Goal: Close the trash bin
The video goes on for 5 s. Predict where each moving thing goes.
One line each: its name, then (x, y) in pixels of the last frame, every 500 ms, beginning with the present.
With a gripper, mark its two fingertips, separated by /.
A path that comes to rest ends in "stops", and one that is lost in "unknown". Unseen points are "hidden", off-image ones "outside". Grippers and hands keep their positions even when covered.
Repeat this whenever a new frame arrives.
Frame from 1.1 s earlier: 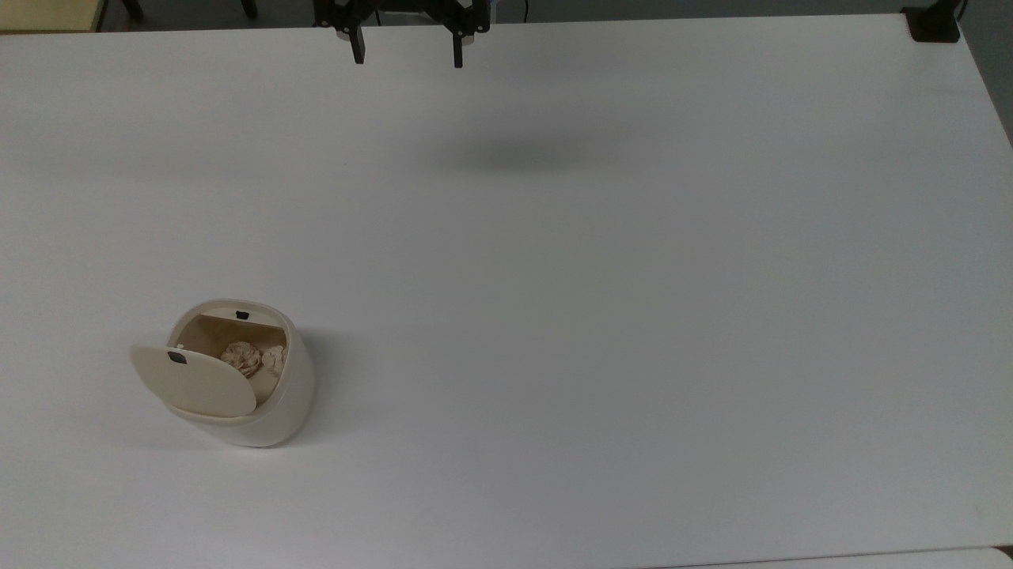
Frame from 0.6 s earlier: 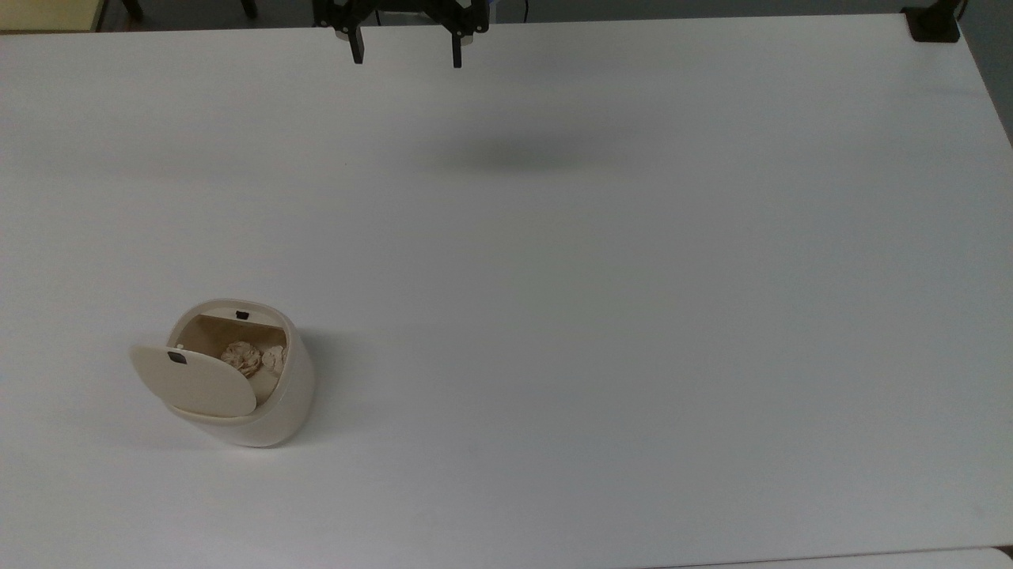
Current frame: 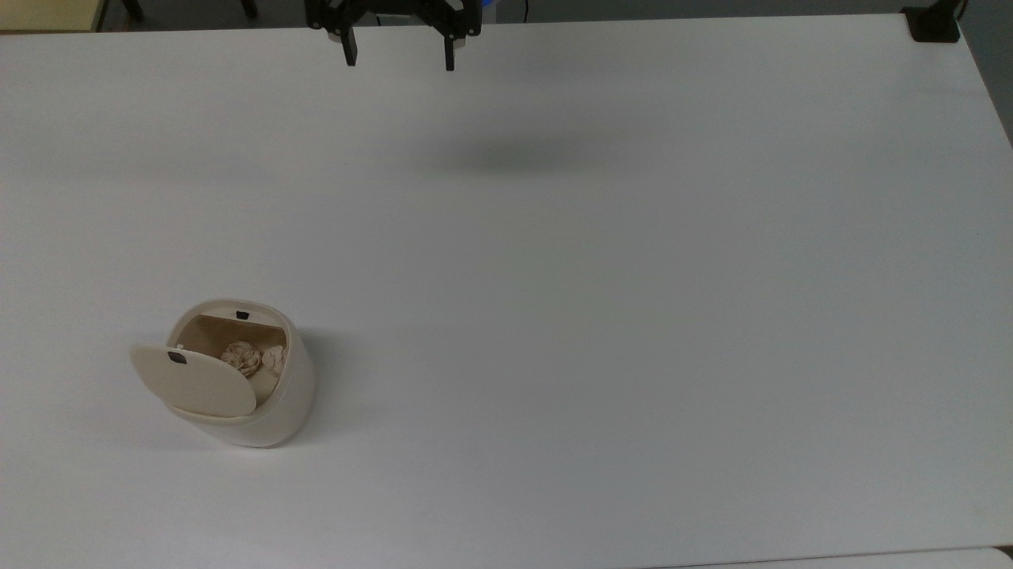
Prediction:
beige trash bin lid: (195, 381) (195, 381) (195, 381) (195, 381) (195, 381) (195, 381) (195, 378) (198, 374) (204, 366) (217, 358) (228, 356)
gripper: (356, 62)/(445, 67) (311, 107)/(394, 125) (236, 180)/(276, 219) (159, 288)/(159, 290) (156, 353)/(156, 354) (170, 369)/(170, 369) (168, 370)/(168, 370) (161, 360)/(161, 360) (184, 351)/(184, 351) (221, 351)/(221, 351) (240, 345)/(241, 345)

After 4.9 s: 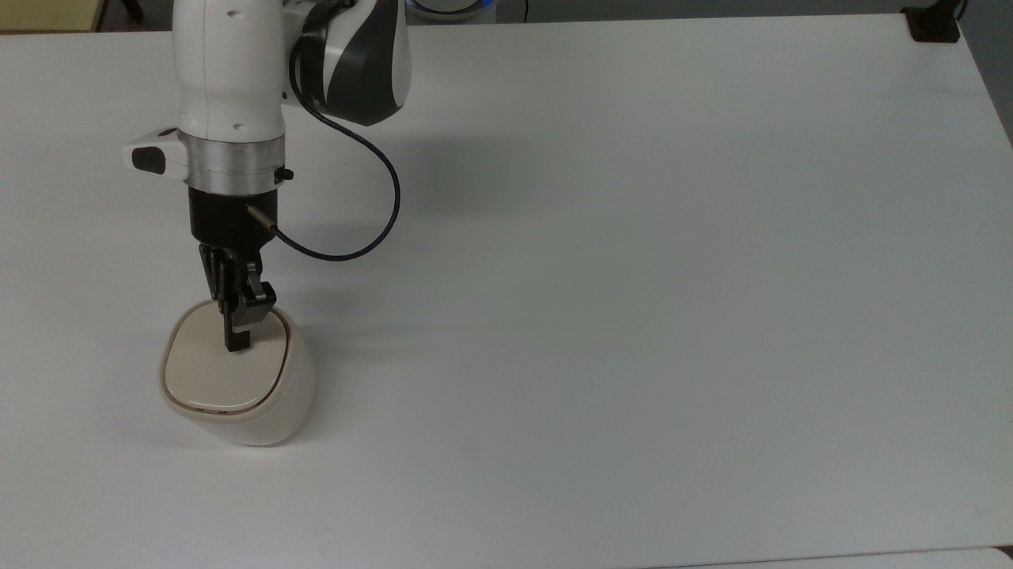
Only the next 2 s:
gripper: (239, 347)/(239, 347) (244, 343)/(244, 344) (244, 334)/(244, 335) (260, 210)/(262, 212) (343, 68)/(395, 96)

